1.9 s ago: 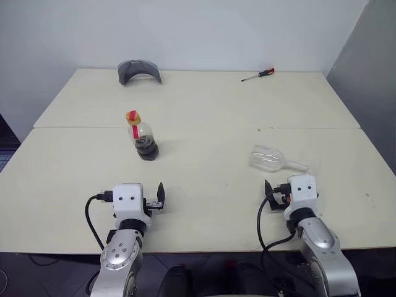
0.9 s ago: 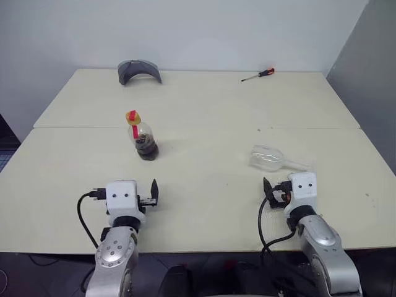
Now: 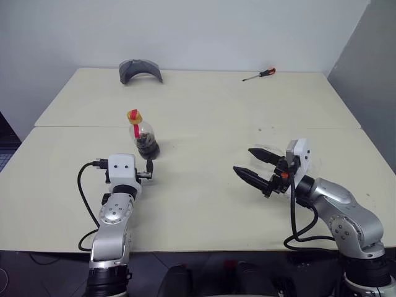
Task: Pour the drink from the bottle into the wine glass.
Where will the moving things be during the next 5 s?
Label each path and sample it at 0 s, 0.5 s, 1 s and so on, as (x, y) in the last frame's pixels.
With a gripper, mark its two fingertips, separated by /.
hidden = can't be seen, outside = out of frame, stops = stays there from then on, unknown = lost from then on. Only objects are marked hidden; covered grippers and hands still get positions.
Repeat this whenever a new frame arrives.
plastic bottle of dark drink: (143, 139) (143, 139) (143, 139) (146, 136) (149, 134) (176, 127) (197, 133) (203, 138) (205, 141) (207, 149) (213, 154)
yellow cap with red tape: (134, 116) (134, 116) (134, 116) (138, 114) (143, 112) (170, 101) (196, 103) (202, 108) (205, 111) (207, 119) (213, 119)
left gripper: (117, 158)/(150, 156) (122, 149)/(154, 148) (127, 136)/(157, 135) (132, 132)/(157, 130) (137, 127)/(157, 126) (171, 117)/(187, 121) (203, 124)/(212, 131) (212, 128)/(218, 137) (215, 132)/(220, 142) (222, 140)/(225, 152) (228, 142)/(233, 155)
right gripper: (233, 167)/(248, 149) (232, 163)/(248, 147) (229, 162)/(246, 146) (229, 162)/(246, 146) (229, 161)/(246, 145) (218, 122)/(237, 104) (194, 110)/(213, 93) (189, 109)/(207, 94) (195, 107)/(202, 101) (198, 116)/(200, 106) (193, 139)/(193, 116)

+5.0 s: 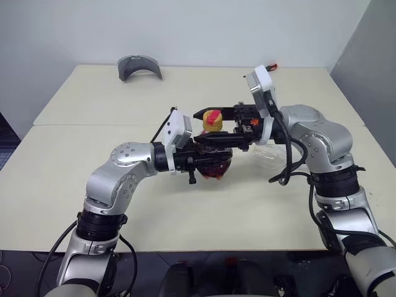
plastic bottle of dark drink: (213, 154) (203, 146) (202, 138) (204, 138) (205, 138) (206, 138) (207, 138) (208, 157) (211, 167) (200, 158) (194, 146)
yellow cap with red tape: (213, 119) (202, 116) (201, 110) (205, 111) (206, 111) (206, 111) (208, 109) (206, 126) (208, 135) (198, 128) (193, 119)
left gripper: (228, 142)/(233, 155) (212, 135)/(219, 145) (210, 128)/(217, 137) (213, 129)/(220, 138) (214, 129)/(221, 138) (215, 129)/(221, 138) (215, 128)/(222, 137) (220, 146)/(225, 158) (225, 155)/(230, 169) (211, 148)/(218, 158) (203, 137)/(210, 146)
right gripper: (193, 139)/(193, 116) (198, 118)/(210, 98) (196, 110)/(211, 93) (193, 107)/(202, 96) (191, 107)/(202, 95) (192, 108)/(203, 97) (192, 108)/(200, 100) (192, 130)/(194, 119) (192, 152)/(189, 129) (198, 141)/(203, 115) (196, 125)/(210, 99)

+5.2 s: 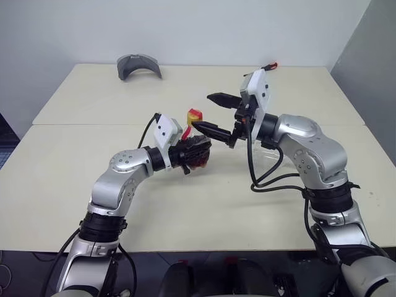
right gripper: (191, 123)/(207, 97) (187, 119)/(204, 93) (200, 121)/(215, 94) (206, 119)/(221, 95) (194, 119)/(210, 94) (189, 118)/(205, 93) (199, 118)/(214, 93) (208, 118)/(224, 94) (212, 123)/(227, 101) (193, 120)/(207, 98) (190, 117)/(200, 100)

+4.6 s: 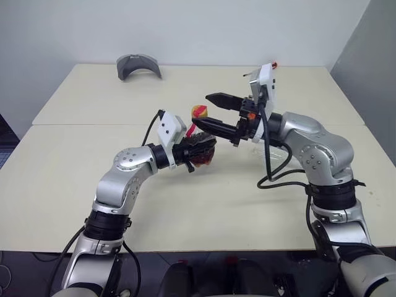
plastic bottle of dark drink: (201, 141) (201, 141) (203, 143) (206, 150) (207, 156) (205, 154) (197, 150) (192, 148) (193, 146) (191, 146) (188, 145)
yellow cap with red tape: (199, 113) (200, 113) (201, 114) (205, 121) (208, 125) (210, 117) (238, 127) (266, 151) (265, 176) (258, 173) (254, 171)
left gripper: (210, 132)/(217, 141) (210, 132)/(217, 141) (212, 133)/(219, 143) (217, 139)/(222, 150) (219, 146)/(224, 158) (217, 145)/(222, 157) (208, 142)/(214, 152) (201, 139)/(209, 148) (202, 138)/(211, 146) (200, 137)/(209, 146) (196, 136)/(205, 144)
right gripper: (191, 119)/(205, 97) (190, 116)/(198, 101) (190, 116)/(195, 106) (195, 125)/(197, 113) (198, 132)/(199, 118) (200, 124)/(202, 110) (228, 130)/(232, 120) (255, 151)/(264, 145) (255, 174)/(265, 169) (241, 177)/(255, 165) (235, 175)/(251, 156)

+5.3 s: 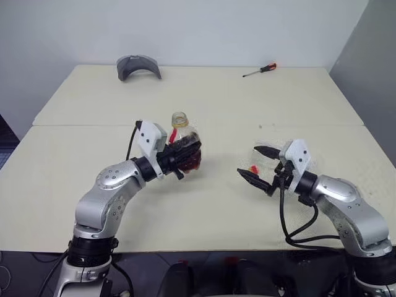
plastic bottle of dark drink: (184, 144) (127, 127) (103, 129) (110, 132) (110, 134) stops
left gripper: (192, 135)/(201, 143) (121, 123)/(138, 123) (93, 124)/(111, 122) (101, 128)/(125, 126) (98, 137)/(130, 138) (100, 145)/(130, 145) (142, 150)/(169, 153) (196, 166)/(213, 187) (201, 163)/(217, 184) (204, 161)/(219, 182) (204, 159)/(220, 181)
right gripper: (237, 169)/(254, 147) (203, 142)/(222, 119) (189, 142)/(207, 118) (194, 140)/(211, 118) (194, 139)/(212, 116) (197, 144)/(214, 122) (225, 154)/(243, 131) (262, 168)/(277, 143) (280, 168)/(293, 142) (286, 166)/(296, 143) (287, 161)/(293, 147)

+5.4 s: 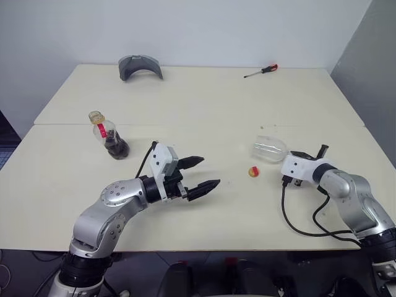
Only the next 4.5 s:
clear wine glass: (282, 153) (233, 118) (206, 110) (200, 117) (207, 125) (214, 131) (206, 129) (194, 130) stops
left gripper: (205, 158)/(220, 180) (190, 169)/(210, 186) (171, 178)/(195, 188) (160, 177)/(186, 184) (151, 169)/(178, 174) (150, 166)/(177, 172) (153, 168)/(179, 175) (153, 170)/(179, 177) (152, 167)/(178, 174) (152, 165)/(179, 171)
right gripper: (287, 157)/(290, 151) (234, 129)/(240, 125) (204, 123)/(211, 121) (198, 127)/(205, 126) (204, 136)/(211, 134) (208, 141)/(216, 140) (200, 141)/(208, 140) (190, 142)/(198, 140) (190, 147)/(200, 142) (199, 159)/(215, 146)

